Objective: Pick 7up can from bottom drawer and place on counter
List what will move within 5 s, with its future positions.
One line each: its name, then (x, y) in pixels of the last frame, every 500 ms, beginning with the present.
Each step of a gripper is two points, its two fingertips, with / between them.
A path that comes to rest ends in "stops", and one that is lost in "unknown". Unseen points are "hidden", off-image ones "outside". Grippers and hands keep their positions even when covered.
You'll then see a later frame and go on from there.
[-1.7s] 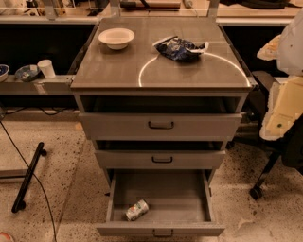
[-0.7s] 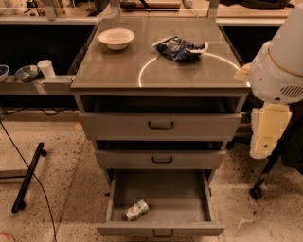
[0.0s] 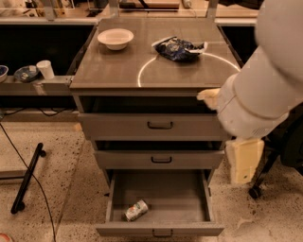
robot gripper: (197, 96)/(240, 182) (184, 123)/(230, 202) (171, 149)/(221, 221) (163, 171)/(214, 235) (156, 177)/(205, 234) (140, 182)/(189, 227) (129, 188)/(178, 222) (125, 190)/(172, 220) (122, 184)/(164, 212) (120, 182)/(158, 207) (122, 188)/(156, 211)

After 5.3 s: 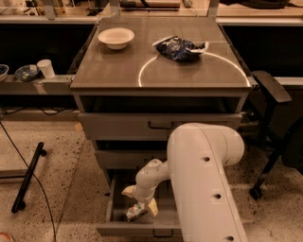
silver and green 7up can: (137, 210) (137, 210) (137, 210) (137, 210) (137, 210) (137, 210) (135, 210) (134, 210) (134, 209) (137, 202) (134, 202)
robot gripper: (122, 193)/(155, 216) (121, 192)/(153, 215) (120, 191)/(152, 214) (121, 193)/(152, 214) (122, 194)/(151, 215) (124, 197)/(149, 215) (129, 203)/(143, 213) (128, 204)/(141, 213) (128, 204)/(140, 212) (132, 195)/(142, 204) (129, 197)/(139, 205)

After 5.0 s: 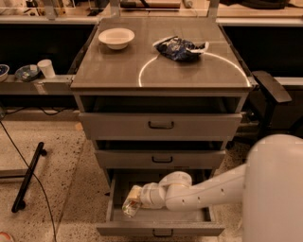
silver and green 7up can: (134, 202) (134, 203) (134, 193) (135, 185) (135, 179) (135, 170) (136, 144) (137, 126) (138, 108) (138, 93) (137, 84)
robot gripper: (129, 197)/(139, 205) (128, 197)/(139, 205) (129, 188)/(139, 196) (131, 181)/(139, 189) (130, 174)/(139, 181) (130, 166)/(139, 173) (130, 140)/(140, 148) (130, 122)/(141, 129) (131, 103)/(142, 111) (131, 88)/(142, 96) (129, 78)/(142, 88)

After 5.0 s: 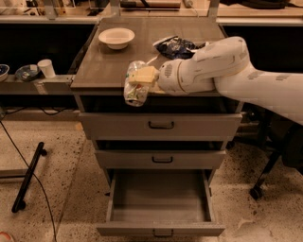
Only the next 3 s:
silver and green 7up can: (137, 84) (122, 62) (127, 58) (142, 63) (149, 64) (151, 64) (154, 63)
robot gripper: (129, 78)/(142, 88) (113, 54)/(130, 65) (117, 51)/(136, 59) (131, 59)/(152, 63) (135, 61)/(163, 64) (133, 60)/(171, 64) (130, 60)/(180, 63)

